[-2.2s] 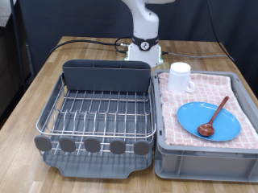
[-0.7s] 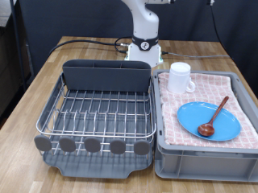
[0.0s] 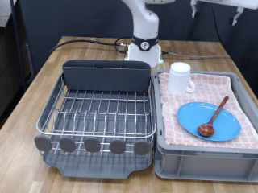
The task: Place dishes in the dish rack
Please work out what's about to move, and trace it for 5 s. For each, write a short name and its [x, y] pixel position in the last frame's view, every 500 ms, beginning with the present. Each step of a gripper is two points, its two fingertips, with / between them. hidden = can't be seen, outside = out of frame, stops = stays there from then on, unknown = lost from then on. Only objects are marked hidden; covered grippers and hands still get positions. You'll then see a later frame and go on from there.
brown wooden spoon: [214, 117] [214, 117] [214, 117] [214, 117] [214, 117] [214, 117] [214, 117] [214, 117] [215, 117] [216, 114] [216, 103]
gripper: [198, 18]/[228, 24] [208, 23]/[239, 28] [209, 46]/[240, 51] [205, 72]/[236, 77] [202, 88]/[231, 93] [204, 96]/[233, 101] [206, 105]/[235, 111] [205, 111]/[233, 117] [211, 113]/[225, 117] [215, 114]/[218, 115] [219, 100]/[222, 101]

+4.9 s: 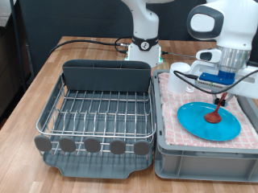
brown wooden spoon: [217, 107] [209, 89] [199, 73] [179, 65] [160, 56] [151, 49] [141, 49] [135, 50] [129, 51] [130, 53] [125, 57]
gripper: [217, 104]/[220, 105] [214, 84]/[217, 84] [206, 73]/[209, 74] [182, 68]/[184, 69] [166, 57]/[167, 58] [158, 51]/[159, 52] [145, 50]/[145, 51] [133, 50]/[133, 51] [133, 50]/[133, 51] [137, 53]/[137, 54] [131, 56]/[131, 57]

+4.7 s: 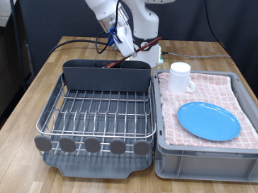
brown wooden spoon: [130, 55] [123, 58] [121, 62] [119, 65] [119, 68] stops
gripper: [135, 54]/[135, 55] [128, 57]/[128, 58] [116, 57]/[116, 63] [116, 51]/[115, 62] [129, 38]/[131, 47] [144, 27]/[153, 36] [147, 29]/[161, 37] [160, 38]/[181, 46] [180, 47]/[205, 55] [180, 52]/[206, 59] [177, 62]/[202, 68]

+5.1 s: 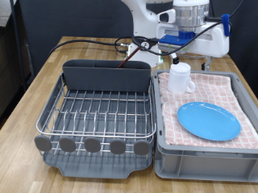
blue plate: [209, 121] [209, 121] [209, 121] [209, 121] [209, 121] [211, 122] [217, 124] [221, 126] [208, 115] [186, 93] [172, 81]
gripper: [177, 64]/[202, 70] [178, 81]/[202, 86] [180, 93]/[205, 96] [179, 101]/[202, 103] [179, 105]/[203, 107] [182, 109]/[206, 111] [188, 111]/[199, 112] [193, 111]/[194, 111] [185, 94]/[186, 95] [170, 69]/[171, 69] [152, 47]/[152, 47]

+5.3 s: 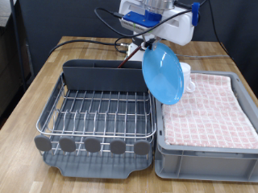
blue plate: [163, 73] [127, 69] [103, 66] [94, 64] [89, 61] [84, 59] [80, 64] [76, 74] [74, 82] [73, 90] [72, 98]
gripper: [148, 48]/[149, 48] [110, 44]/[111, 45] [79, 40]/[80, 40] [78, 40]/[78, 40] [73, 35]/[73, 35] [67, 32]/[68, 32] [64, 38]/[64, 38] [62, 47]/[63, 47] [63, 57]/[63, 57] [60, 67]/[61, 67] [60, 76]/[60, 76]

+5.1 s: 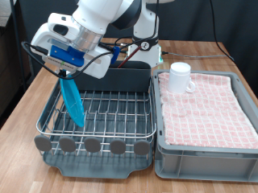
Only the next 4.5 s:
gripper: [60, 77]/[60, 77] [60, 80]/[61, 80] [54, 78]/[67, 83] [49, 72]/[75, 81] [53, 49]/[85, 56] [63, 27]/[97, 31] [89, 27]/[123, 29] [128, 28]/[159, 27] [161, 28]/[188, 26] [173, 28]/[197, 25]

